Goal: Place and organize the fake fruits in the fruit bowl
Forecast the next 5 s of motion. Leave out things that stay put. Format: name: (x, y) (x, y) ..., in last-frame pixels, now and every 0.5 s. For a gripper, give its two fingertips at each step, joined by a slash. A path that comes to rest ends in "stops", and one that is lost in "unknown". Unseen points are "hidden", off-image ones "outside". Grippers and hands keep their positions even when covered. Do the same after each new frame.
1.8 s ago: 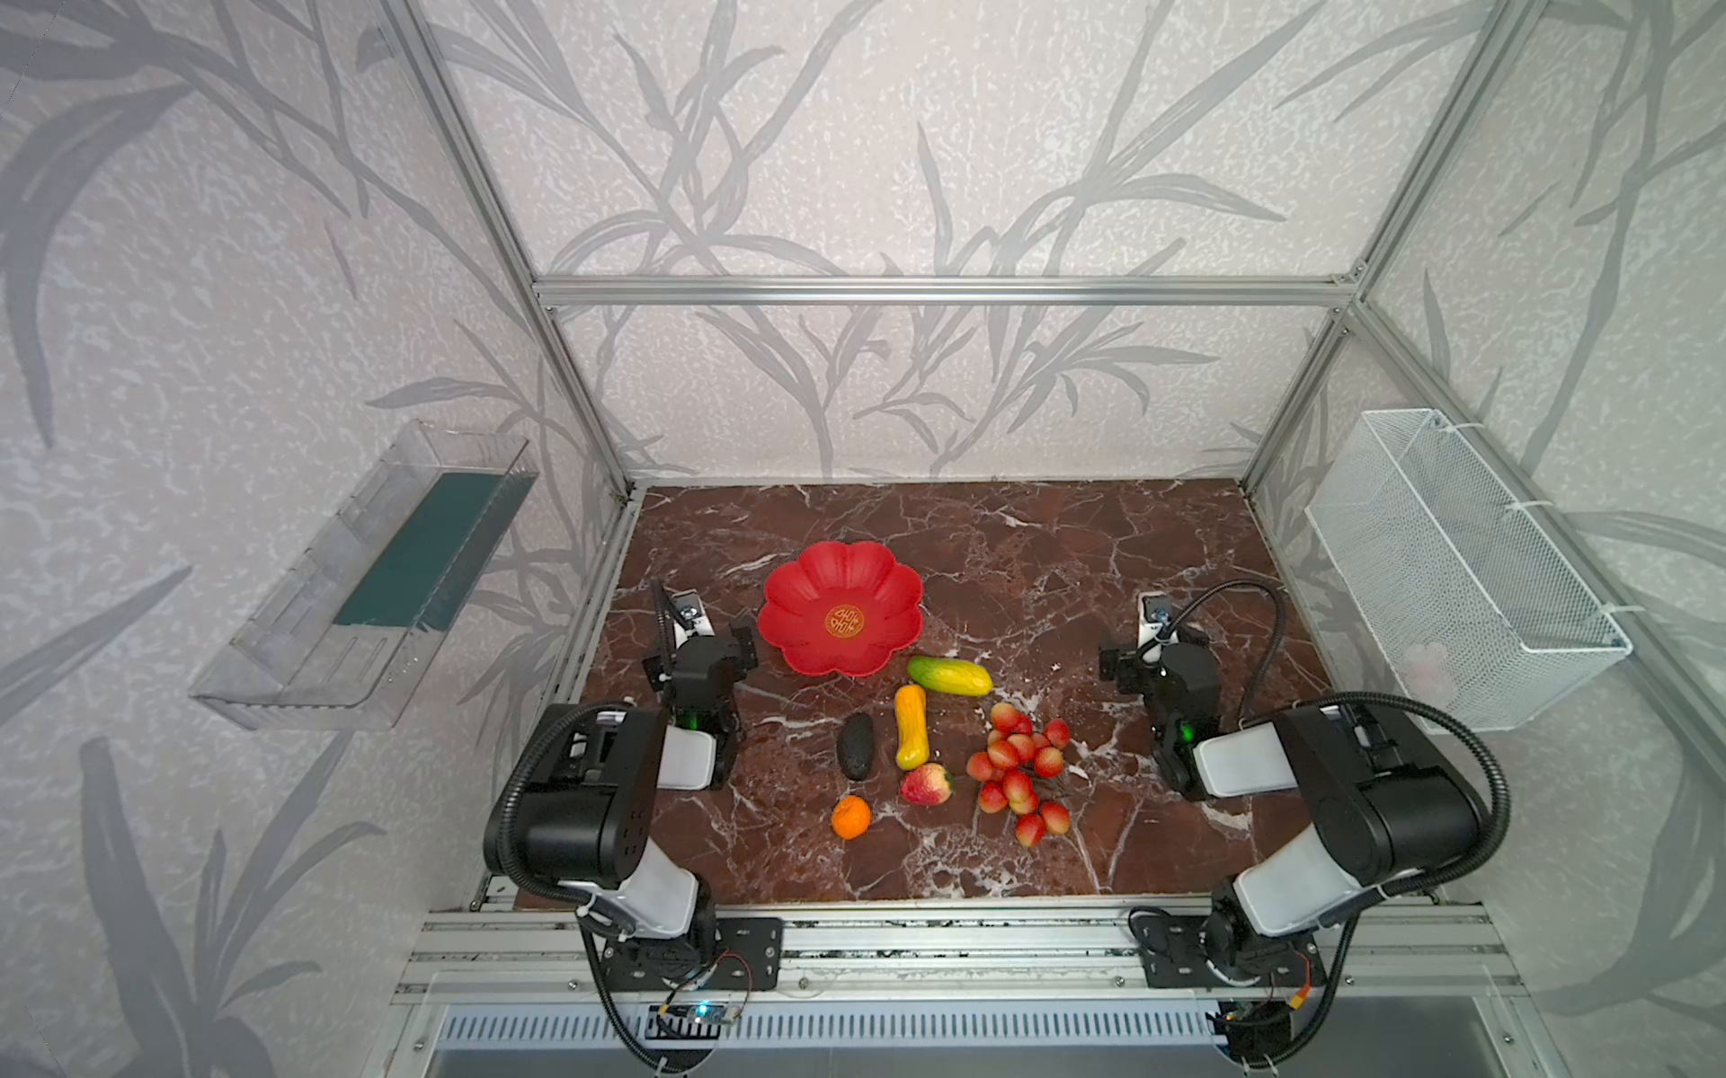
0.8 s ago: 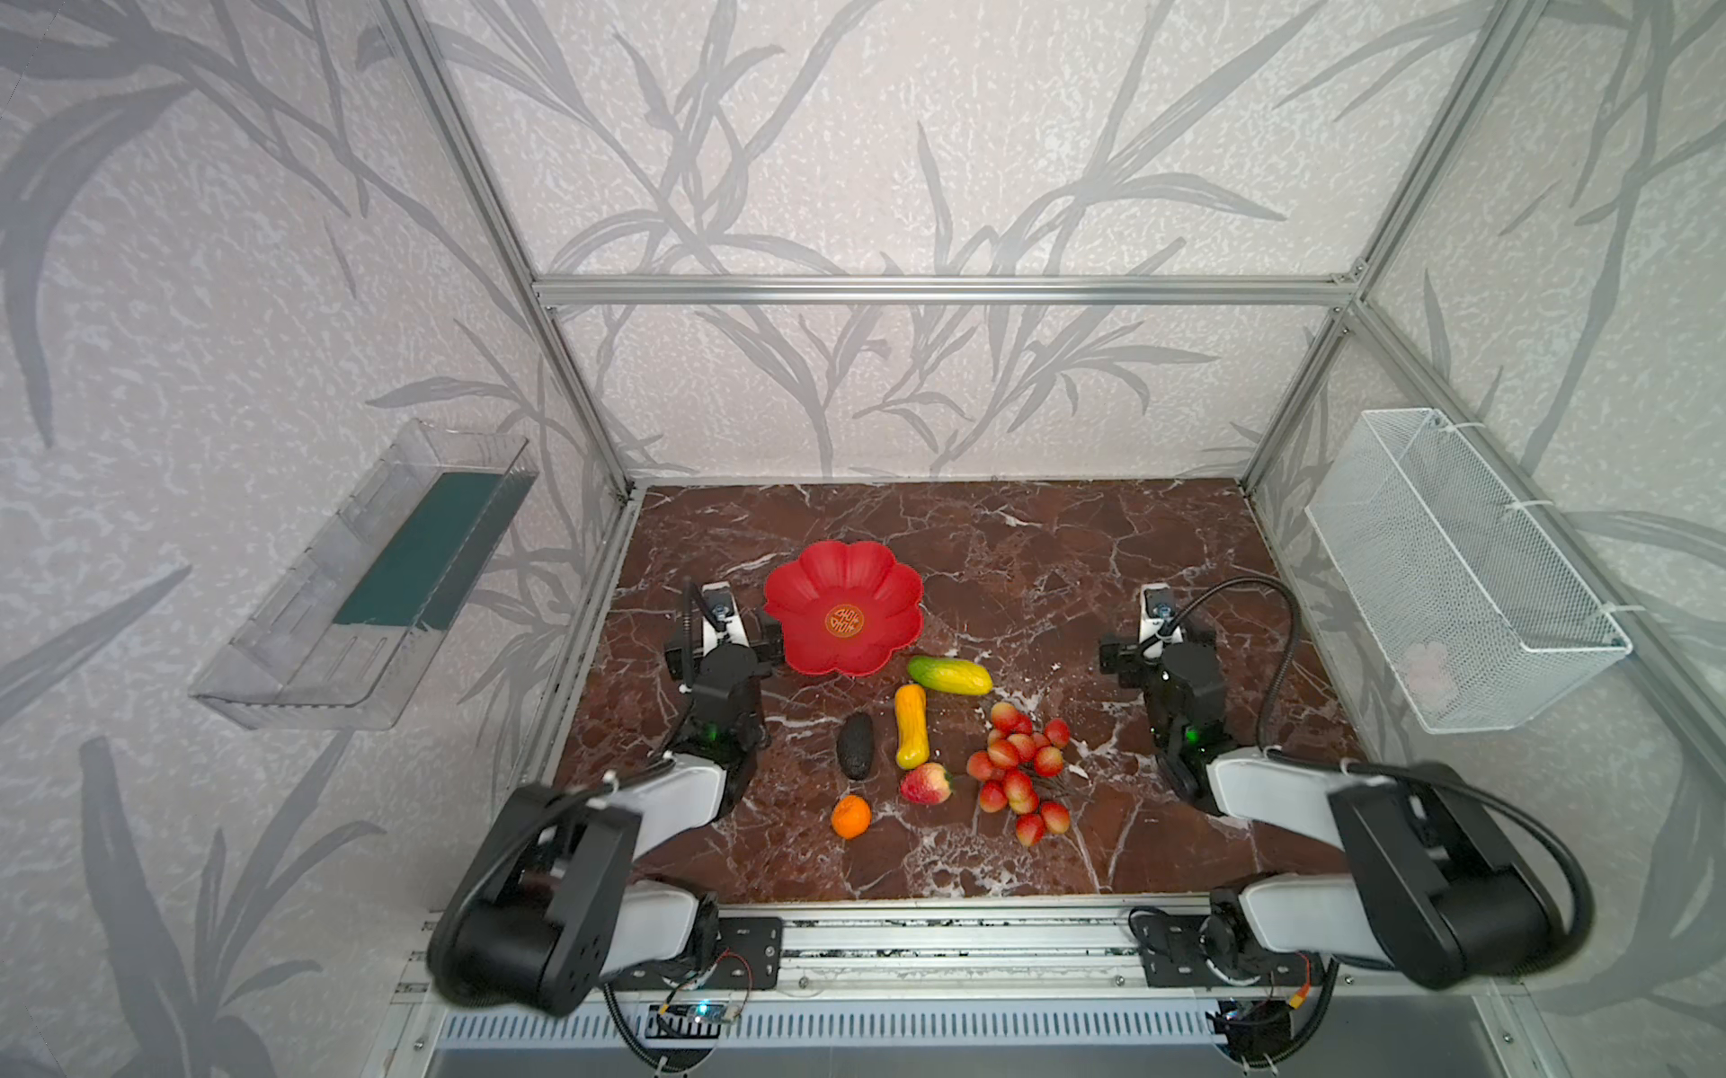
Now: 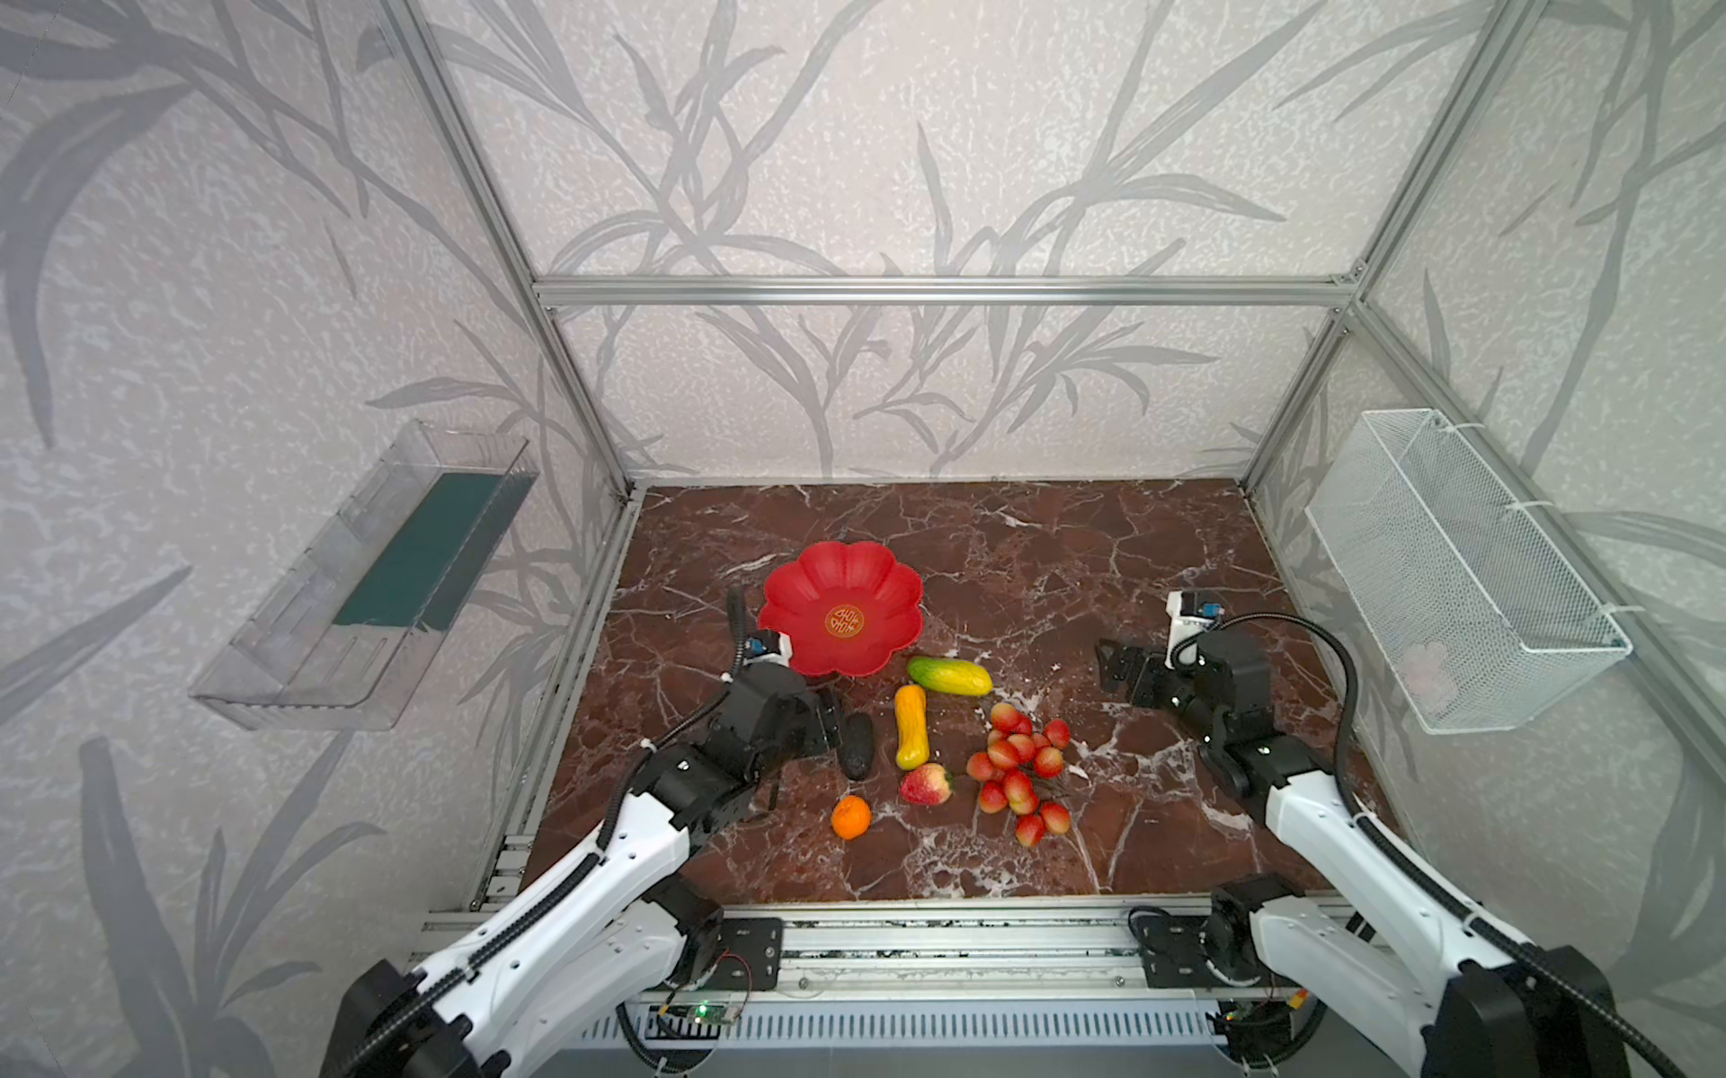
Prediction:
dark avocado: (855, 744) (855, 743) (858, 741) hidden (847, 628) stops
yellow-orange oblong fruit: (912, 725) (912, 725) (912, 725) (912, 725) (912, 725) (912, 725) (912, 725) (912, 726) (901, 695) (882, 635) (876, 610)
robot's left gripper: (795, 708)/(843, 698) (827, 745)/(878, 736) (851, 734)/(878, 731) (819, 629)/(845, 625) (836, 613)/(860, 609) (825, 594)/(868, 585) (743, 641)/(802, 629) (702, 688)/(770, 671) (682, 693)/(752, 672) (679, 701)/(747, 678) (688, 717)/(753, 694)
robot's right gripper: (1095, 642)/(1152, 649) (1084, 672)/(1137, 680) (1091, 678)/(1144, 685) (1090, 696)/(1143, 702) (1082, 720)/(1133, 722) (1066, 708)/(1118, 702) (936, 719)/(983, 696) (894, 733)/(935, 717) (895, 725)/(914, 719) (868, 631)/(888, 628) (865, 605)/(883, 605)

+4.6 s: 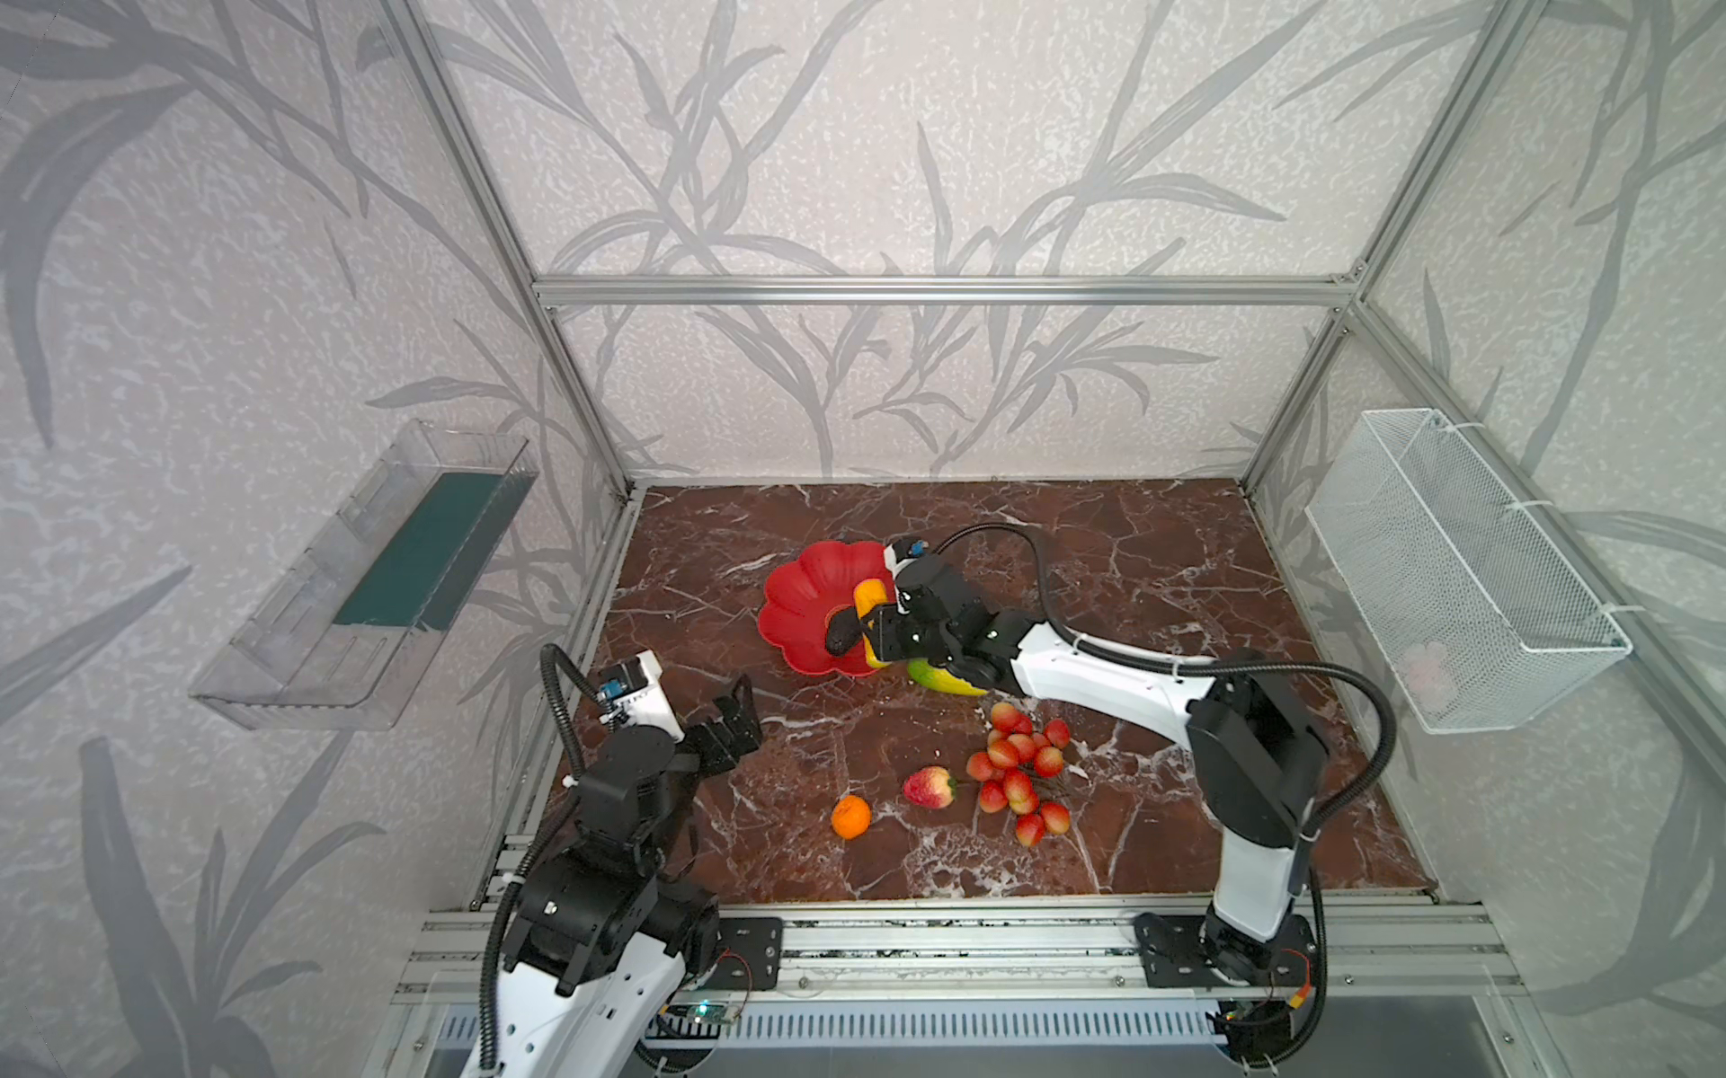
small orange: (850, 817) (850, 817) (850, 817) (850, 817) (850, 817) (850, 815) (833, 760) hidden hidden (825, 641) (825, 641)
robot's left gripper: (680, 704)/(747, 680) (697, 721)/(759, 698) (737, 739)/(787, 717) (802, 777)/(849, 767) (823, 817)/(874, 814) (842, 817)/(880, 815) (835, 784)/(863, 782) (802, 639)/(829, 633) (802, 635)/(829, 626) (792, 594)/(832, 582) (702, 633)/(766, 618)
robot's right gripper: (862, 622)/(881, 619) (864, 601)/(882, 602) (850, 607)/(888, 609) (904, 577)/(963, 565) (978, 657)/(1038, 641) (996, 677)/(1057, 663) (1005, 680)/(1066, 666) (1019, 703)/(1080, 687) (1035, 726)/(1096, 710) (999, 748)/(1053, 721) (917, 798)/(960, 754)

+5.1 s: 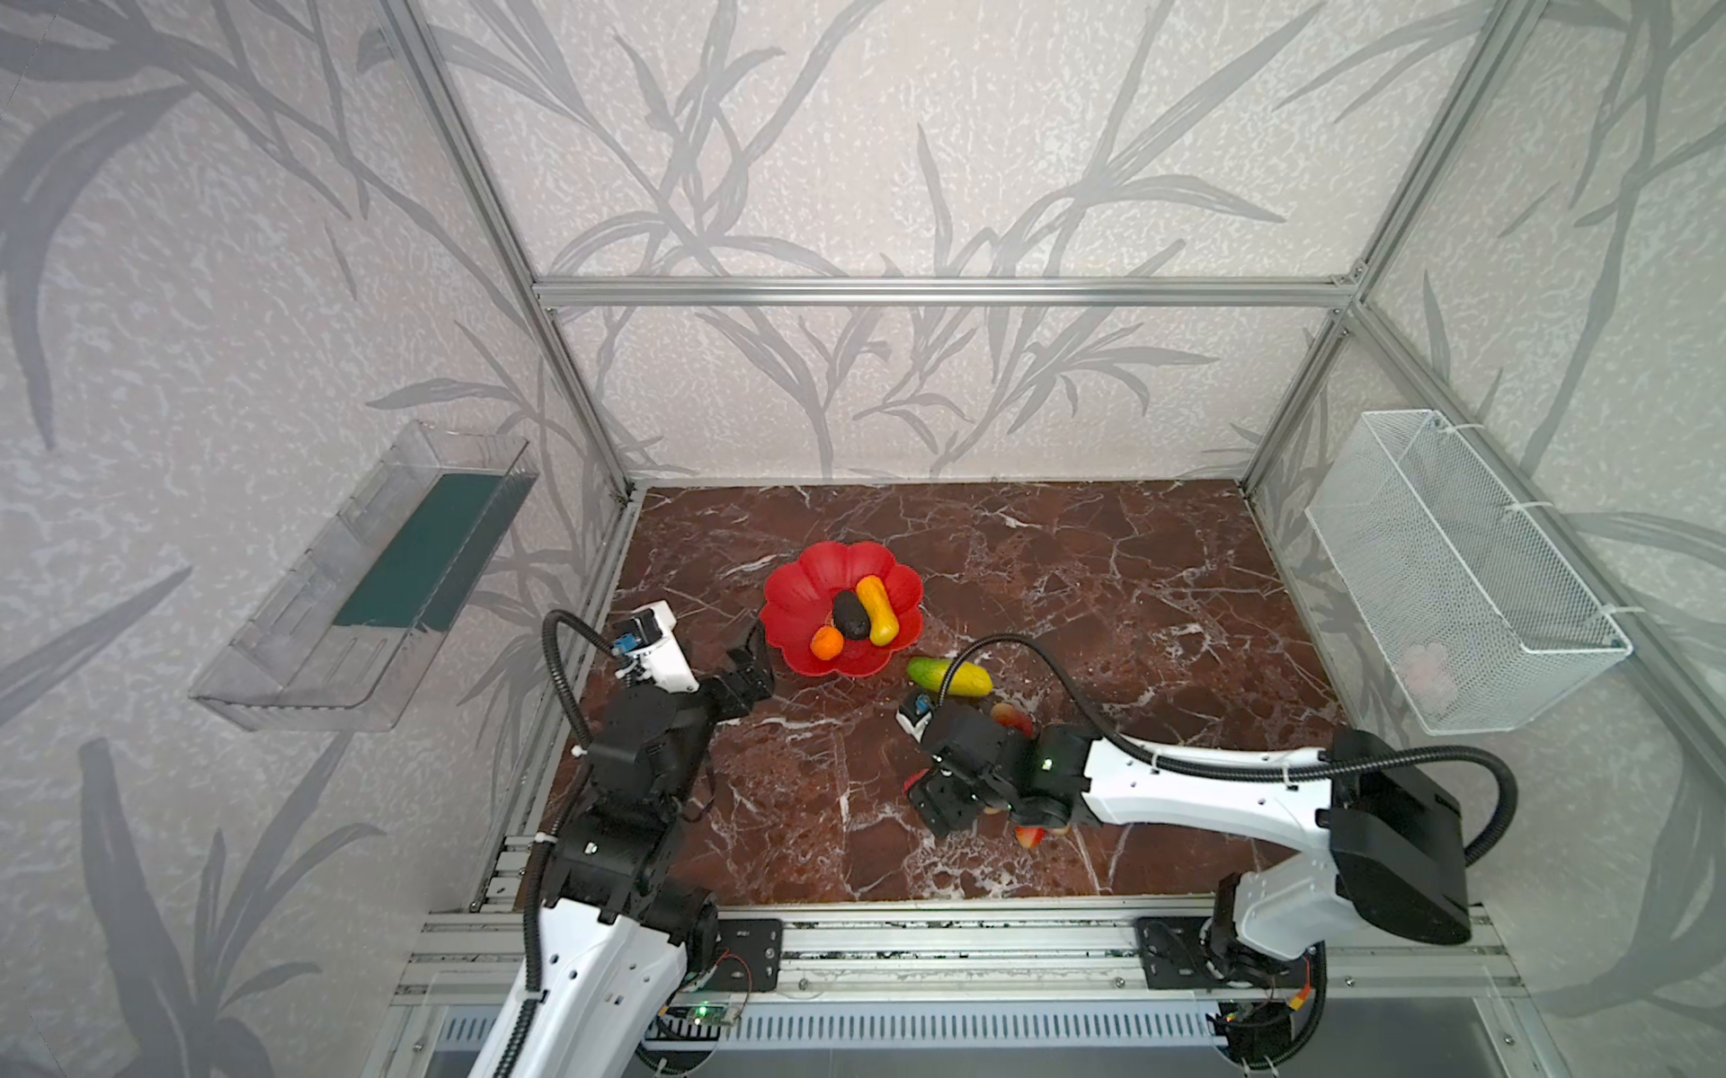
red-yellow peach: (928, 787) (924, 787) (880, 729) hidden hidden (850, 649) hidden hidden hidden hidden hidden
robot's left gripper: (694, 638)/(760, 623) (684, 661)/(752, 643) (669, 668)/(738, 649) (659, 685)/(728, 663) (659, 691)/(727, 669) (753, 633)/(805, 630) (898, 612)/(935, 651) (965, 647)/(978, 685) (968, 657)/(979, 698) (966, 659)/(975, 683) (957, 620)/(971, 640)
robot's right gripper: (911, 799)/(954, 754) (909, 805)/(937, 773) (884, 773)/(905, 750) (830, 647)/(851, 630) (827, 660)/(857, 634) (923, 614)/(974, 588) (1038, 661)/(1091, 648) (1059, 684)/(1113, 672) (1065, 691)/(1120, 679) stops

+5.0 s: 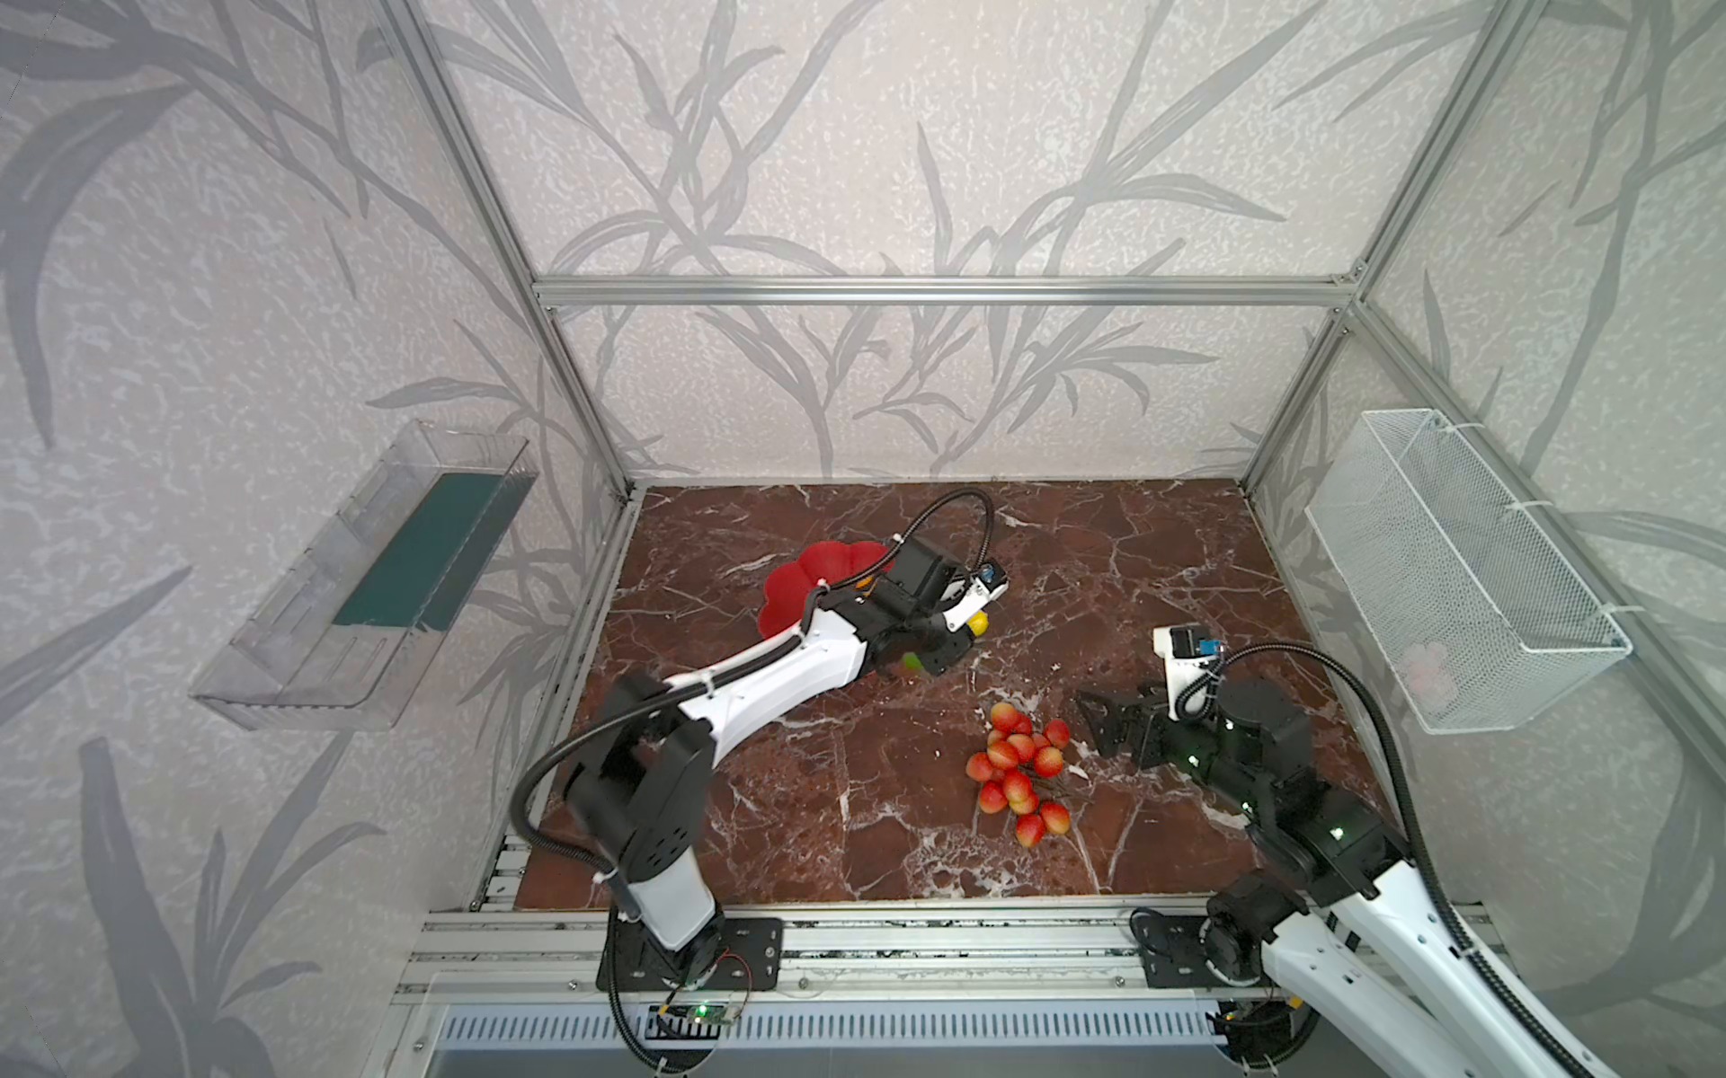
green-yellow oblong fruit: (944, 641) hidden (820, 590) stops
red lychee bunch: (1019, 771) (1019, 771) (1019, 771) (1019, 771) (1019, 771) (1019, 771) (1004, 756) (981, 737) (958, 736) stops
robot's left gripper: (957, 620)/(971, 640) (825, 565)/(847, 576) (811, 549)/(832, 560) (807, 542)/(842, 557) (765, 520)/(821, 526) (737, 561)/(797, 563) (717, 583)/(782, 583) (709, 591)/(775, 590) (702, 601)/(769, 599) stops
robot's right gripper: (1076, 695)/(1131, 683) (1068, 698)/(1124, 688) (1070, 713)/(1127, 706) (1080, 730)/(1136, 733) (1066, 775)/(1107, 784) (1050, 780)/(1084, 776) (1028, 780)/(1053, 775) (1011, 764)/(1011, 763) (989, 727)/(989, 727) (990, 751)/(1015, 738) (980, 758)/(1004, 745)

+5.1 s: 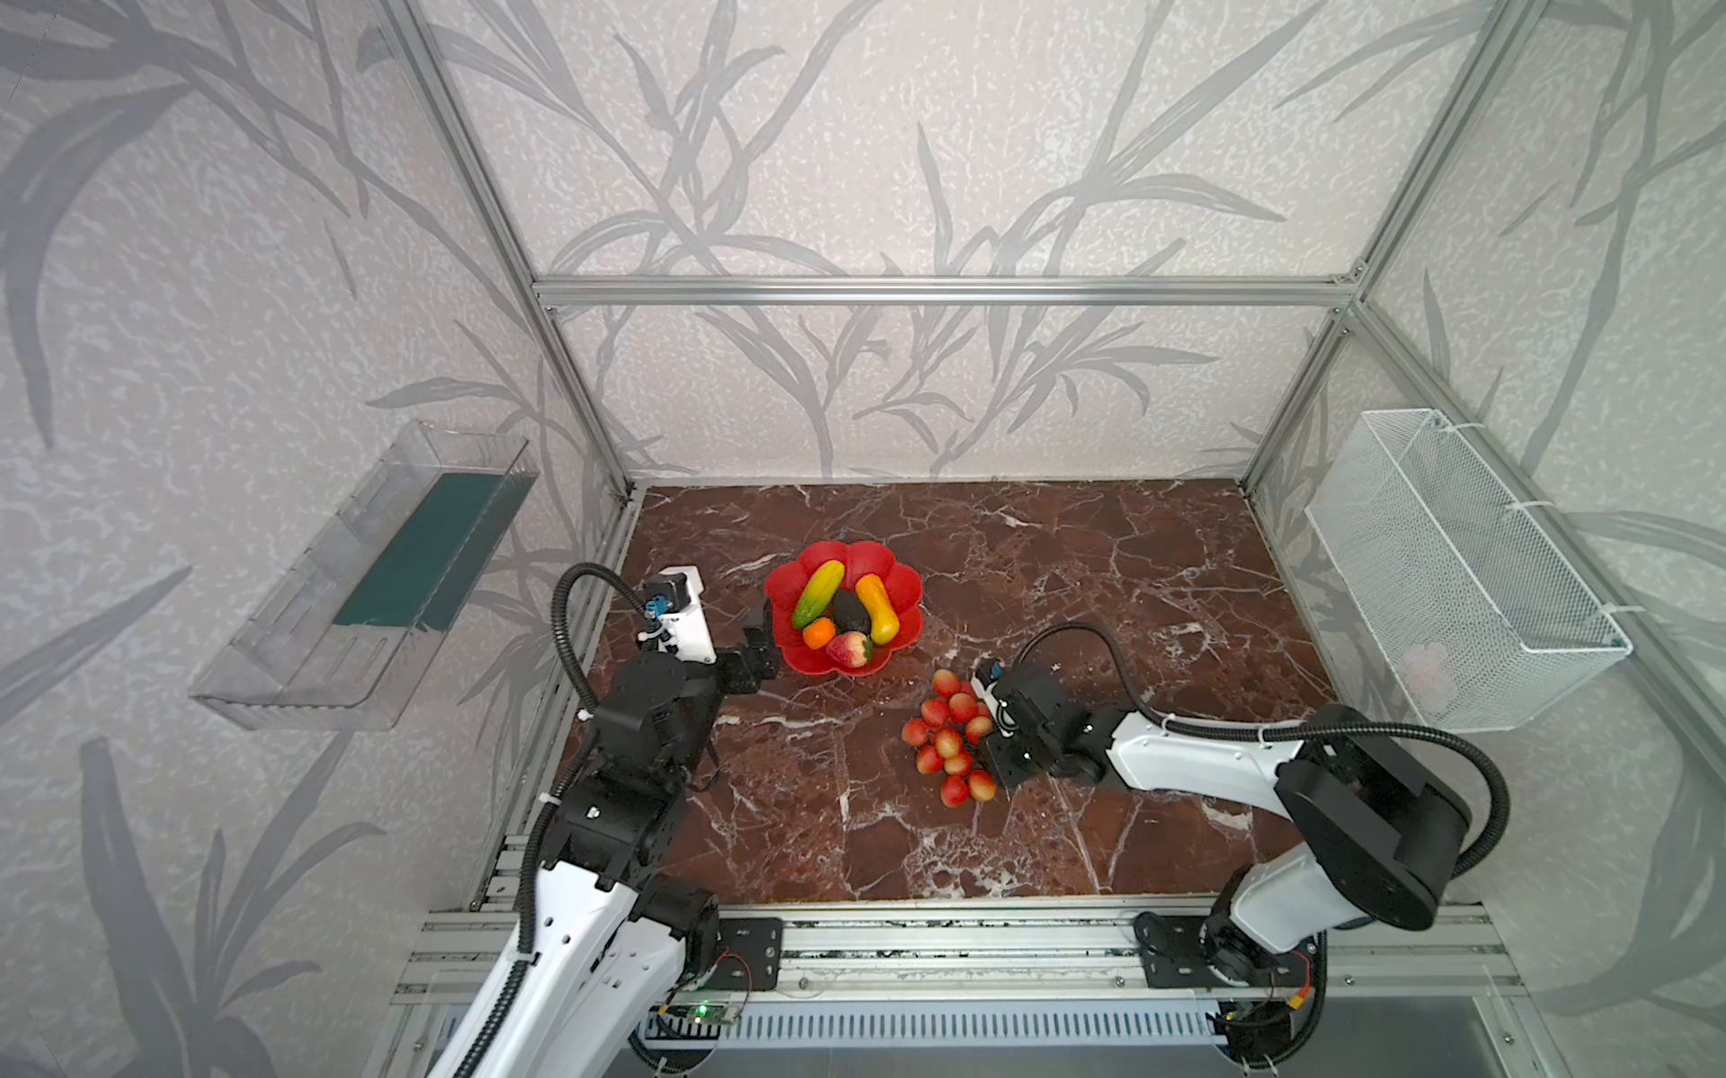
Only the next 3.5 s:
red lychee bunch: (957, 738) (944, 714) (944, 658) (874, 610) (858, 595) (859, 583) stops
robot's left gripper: (699, 602)/(767, 600) (695, 608)/(768, 605) (688, 610)/(763, 607) (682, 613)/(759, 608) (671, 618)/(748, 609) (666, 643)/(742, 629) (660, 657)/(729, 645) (665, 640)/(730, 626)
robot's right gripper: (976, 758)/(1000, 745) (968, 739)/(969, 739) (968, 682)/(969, 681) (904, 623)/(906, 623) (871, 604)/(876, 601) (894, 617)/(939, 593) (1085, 626)/(1149, 612) (1103, 650)/(1166, 638)

